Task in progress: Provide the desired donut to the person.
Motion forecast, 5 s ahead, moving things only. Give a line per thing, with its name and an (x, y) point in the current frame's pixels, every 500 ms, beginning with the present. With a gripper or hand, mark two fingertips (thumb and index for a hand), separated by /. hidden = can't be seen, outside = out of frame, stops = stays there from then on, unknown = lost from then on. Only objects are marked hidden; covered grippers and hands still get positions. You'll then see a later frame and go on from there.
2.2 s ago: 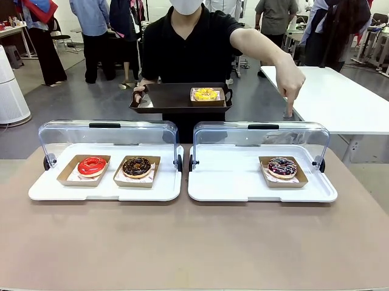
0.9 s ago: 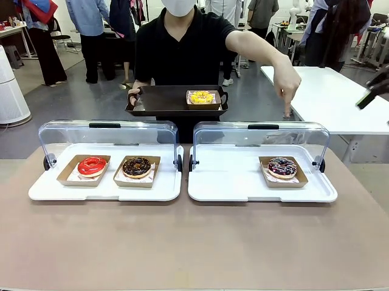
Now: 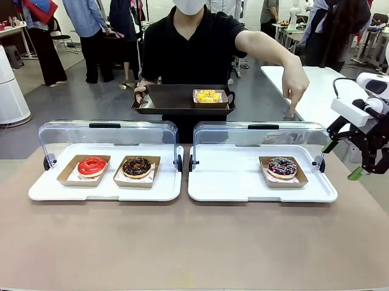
robot's right gripper: (326, 155)/(352, 180) (326, 154)/(352, 179) (309, 169)/(333, 193) (303, 187)/(321, 209) (302, 186)/(318, 208) (298, 189)/(313, 210) (276, 186)/(287, 205) (273, 180)/(281, 200) (270, 183)/(277, 202) (271, 180)/(277, 200) (270, 178)/(275, 198)

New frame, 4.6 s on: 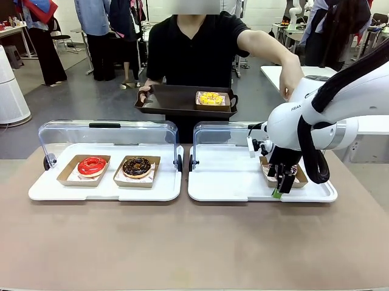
dark donut with pink and white sprinkles in paper box: (283, 171) (283, 171) (283, 172) (283, 172) (283, 173) (283, 173) (300, 147) (317, 120) (322, 110) (319, 110) (317, 111)
dark serving tray with handles: (186, 101) (186, 101) (187, 100) (189, 100) (191, 100) (193, 99) (194, 99) (195, 99) (195, 102) (195, 105) (195, 108)
yellow donut in paper box: (212, 101) (213, 101) (213, 100) (215, 100) (217, 100) (219, 99) (220, 99) (221, 99) (223, 101) (226, 104) (229, 108)
human hand on the left: (150, 88)/(143, 101) (150, 88)/(143, 101) (150, 88)/(143, 101) (151, 88)/(145, 100) (153, 87)/(146, 100) (154, 87)/(147, 99) (153, 88)/(145, 101) (152, 89)/(143, 102) (150, 90)/(141, 104) (147, 91)/(139, 107) (144, 92)/(137, 110)
human hand on the right: (283, 96)/(288, 116) (285, 96)/(290, 113) (274, 87)/(278, 90) (261, 88)/(265, 95) (249, 89)/(252, 100) (236, 90)/(239, 105) (237, 90)/(240, 104) (237, 90)/(241, 104) (240, 91)/(245, 106) (243, 94)/(249, 109) (247, 96)/(253, 112)
robot's right gripper: (271, 180)/(277, 199) (269, 179)/(275, 198) (272, 189)/(274, 194) (273, 189)/(274, 192) (273, 189)/(273, 190) (277, 188)/(277, 188) (309, 176)/(309, 176) (319, 129)/(319, 129) (304, 120)/(304, 121) stops

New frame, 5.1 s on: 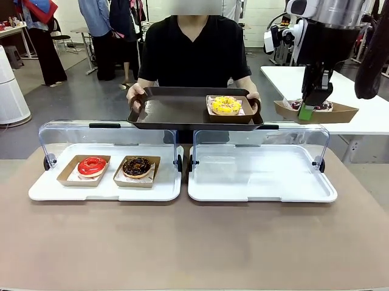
dark donut with pink and white sprinkles in paper box: (316, 111) (316, 111) (296, 97) (243, 71) (189, 86) (179, 93) (178, 93) (175, 97) (168, 98) (170, 102) (172, 105)
robot's right gripper: (304, 118)/(305, 119) (304, 118)/(305, 119) (290, 107)/(290, 107) (213, 74)/(213, 75) (159, 92)/(159, 92) (155, 100)/(155, 100) (154, 99)/(154, 100) (150, 104)/(149, 104) (146, 102)/(146, 103) (151, 105)/(150, 107) (161, 97)/(146, 111)

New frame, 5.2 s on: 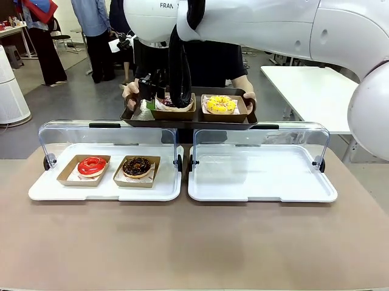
dark donut with pink and white sprinkles in paper box: (173, 106) (171, 106) (168, 106) (173, 100) (204, 92) (242, 85) (272, 79) (289, 75) (314, 79) (329, 87) (339, 95)
dark serving tray with handles: (189, 108) (186, 108) (183, 108) (189, 103) (216, 95) (249, 87) (271, 81) (285, 76) (306, 80) (322, 88) (333, 95)
yellow donut in paper box: (224, 108) (221, 108) (218, 108) (222, 101) (245, 91) (272, 81) (285, 73) (289, 68) (301, 72) (315, 80) (327, 87)
human hand on the left: (138, 92)/(132, 110) (136, 92)/(129, 110) (133, 93)/(126, 110) (137, 88)/(131, 104) (168, 84)/(168, 99) (205, 81)/(212, 96) (244, 79)/(253, 92) (278, 79)/(286, 89) (306, 87)/(316, 93) (329, 97)/(336, 103) (347, 107)/(350, 113)
human hand on the right: (244, 95)/(249, 112) (241, 95)/(246, 112) (238, 95)/(243, 112) (241, 90)/(246, 106) (249, 82)/(259, 91) (259, 72)/(273, 74) (267, 66)/(279, 65) (265, 63)/(277, 61) (276, 66)/(288, 65) (289, 73)/(301, 72) (301, 80)/(311, 80)
robot's right gripper: (158, 101)/(149, 110) (159, 95)/(144, 110) (172, 89)/(158, 104) (243, 65)/(231, 80) (297, 92)/(289, 110) (308, 85)/(306, 104) (307, 81)/(305, 100) (307, 81)/(305, 101) (307, 81)/(305, 101) (311, 84)/(315, 99) (338, 95)/(354, 104)

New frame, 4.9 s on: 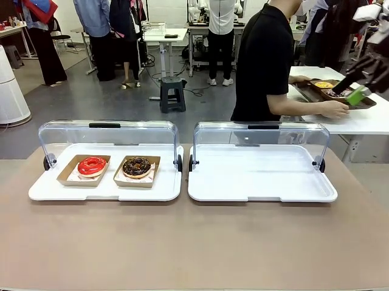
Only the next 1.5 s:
dark donut with pink and white sprinkles in paper box: (339, 95) (340, 97) (341, 100) (342, 102)
human hand on the left: (347, 106)/(349, 112) (347, 109)/(351, 115) (348, 111)/(352, 118) (348, 113)/(353, 121)
human hand on the right: (300, 79)/(311, 79) (304, 83)/(312, 82) (309, 86)/(314, 84) (312, 89)/(315, 85)
robot's right gripper: (334, 93)/(347, 102) (359, 95)/(387, 100) (380, 87)/outside (377, 74)/outside

